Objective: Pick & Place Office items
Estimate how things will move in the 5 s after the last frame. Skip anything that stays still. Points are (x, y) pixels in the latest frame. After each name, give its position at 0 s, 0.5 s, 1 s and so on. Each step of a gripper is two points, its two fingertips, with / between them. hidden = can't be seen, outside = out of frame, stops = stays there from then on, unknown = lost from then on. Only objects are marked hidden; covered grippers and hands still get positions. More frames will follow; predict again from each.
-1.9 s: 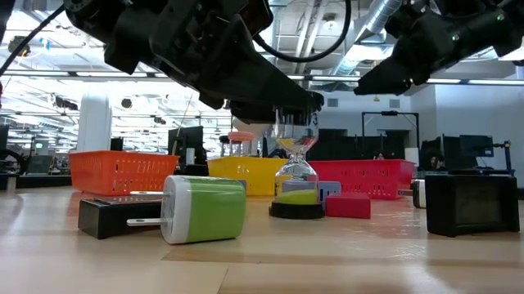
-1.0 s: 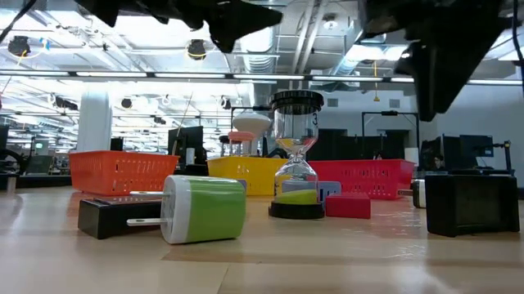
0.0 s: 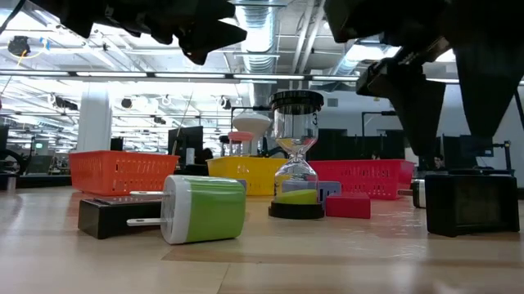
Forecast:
black digital clock: (472, 205) (472, 205) (472, 205) (472, 205) (472, 205) (467, 193) (454, 163) (413, 92) (377, 93) hidden hidden
robot's left gripper: (246, 34)/(235, 13) (247, 32)/(236, 11) (222, 5)/outside outside outside outside outside outside outside outside outside
robot's right gripper: (483, 141)/(425, 158) (495, 130)/(423, 155) (514, 159)/(439, 174) (484, 184)/(421, 187) (492, 213)/(433, 209) (478, 214)/(457, 213) (453, 167)/(438, 169) (408, 86)/(402, 89) (368, 105)/(367, 106) (364, 159)/(363, 158) (368, 175)/(365, 174)

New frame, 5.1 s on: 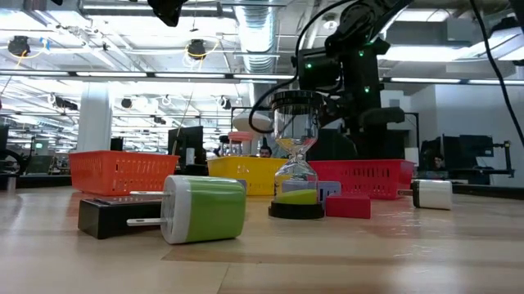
lavender charger block: (218, 193) (218, 193) (218, 193) (218, 193) (220, 193) (201, 151) (181, 109) hidden hidden hidden hidden
robot's left gripper: outside (203, 11)/outside (212, 120)/(196, 113) (229, 171)/(210, 172) (229, 198)/(209, 201) (230, 183)/(213, 184) (191, 117)/(177, 112) (134, 144)/(128, 142) (130, 163)/(125, 164) (140, 151)/(136, 151) (186, 87)/(180, 74)
robot's right gripper: (368, 175)/(365, 174) (374, 161)/(369, 160) (373, 80)/(368, 87) (390, 47)/(375, 62) (382, 40)/(366, 54) stops

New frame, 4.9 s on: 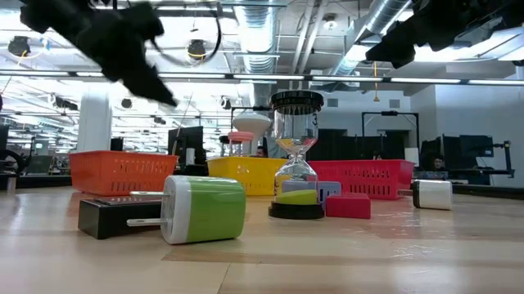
black-capped hourglass with yellow sand: (296, 154) (296, 154) (296, 154) (296, 154) (294, 153) (292, 155) (296, 157) (297, 158) (297, 155) (297, 145) (286, 125)
robot's left gripper: (178, 102)/(173, 93) (217, 52)/(205, 26) (270, 44)/(250, 20) (307, 83)/(288, 64) (305, 104)/(288, 91) (306, 98)/(292, 86) (306, 107)/(295, 98) (305, 117)/(291, 109) (303, 126)/(291, 121) (304, 119)/(296, 114) (291, 63)/(289, 55)
robot's right gripper: (381, 42)/(366, 55) (381, 44)/(365, 57) (380, 44)/(365, 57) (382, 47)/(366, 60) (383, 50)/(367, 62) (383, 50)/(367, 62) (383, 50)/(367, 62) (384, 51)/(368, 63) (384, 52)/(368, 64) (384, 52)/(368, 64) (386, 56)/(370, 67)

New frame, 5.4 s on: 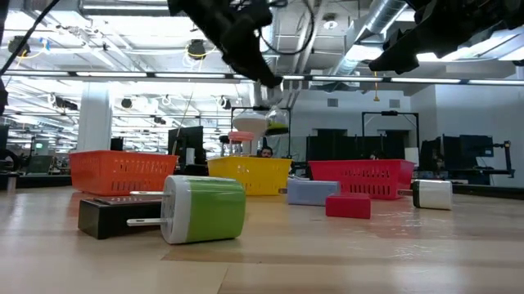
black-capped hourglass with yellow sand: (274, 106) (266, 122) (257, 138) (248, 154) (255, 158) (262, 161) stops
robot's left gripper: (272, 87)/(274, 83) (253, 117)/(255, 116) (248, 128)/(249, 126) (249, 128)/(250, 126) (249, 128)/(250, 126) (263, 107)/(264, 105) (272, 120)/(274, 120) (275, 129)/(278, 128) (274, 130)/(277, 128) (271, 136)/(276, 135) (273, 142)/(277, 141)

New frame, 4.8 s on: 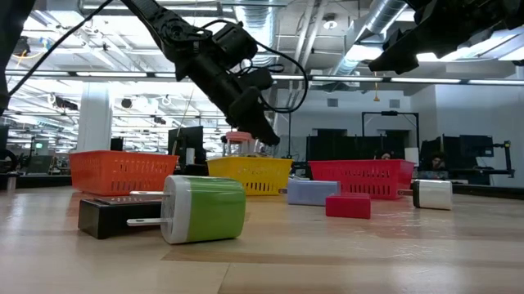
robot's left gripper: (272, 144)/(277, 143) (273, 142)/(277, 141) (269, 142)/(274, 143) (267, 134)/(273, 136) (271, 65)/(276, 58) (284, 42)/(277, 27) (241, 6)/outside outside outside outside outside
robot's right gripper: (385, 56)/(369, 67) (386, 57)/(370, 68) (386, 57)/(370, 69) (387, 59)/(371, 71) (387, 59)/(371, 71) (386, 57)/(370, 69) (358, 54)/(347, 68) (359, 89)/(358, 102) (373, 106)/(370, 116) (374, 158)/(335, 155) (360, 195)/(314, 186)

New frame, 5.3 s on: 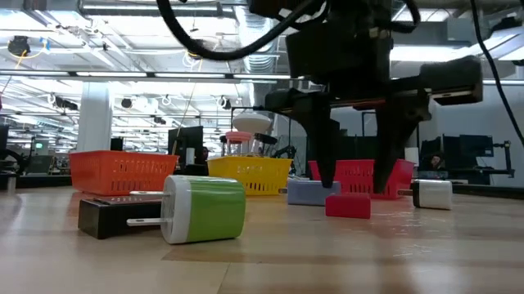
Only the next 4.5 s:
small red box: (348, 205) (349, 205) (355, 203) (354, 187) (352, 170) (351, 157) hidden hidden hidden hidden
robot's left gripper: outside outside outside outside outside outside outside outside outside (225, 7)/outside
robot's right gripper: (378, 195)/(331, 190) (371, 216)/(324, 210) (367, 211)/(337, 208) (391, 176)/(366, 176) (365, 126)/(354, 125) (341, 164)/(335, 161) (342, 165)/(337, 163) (355, 165)/(345, 163) (357, 129)/(350, 131) (369, 70)/(358, 80)

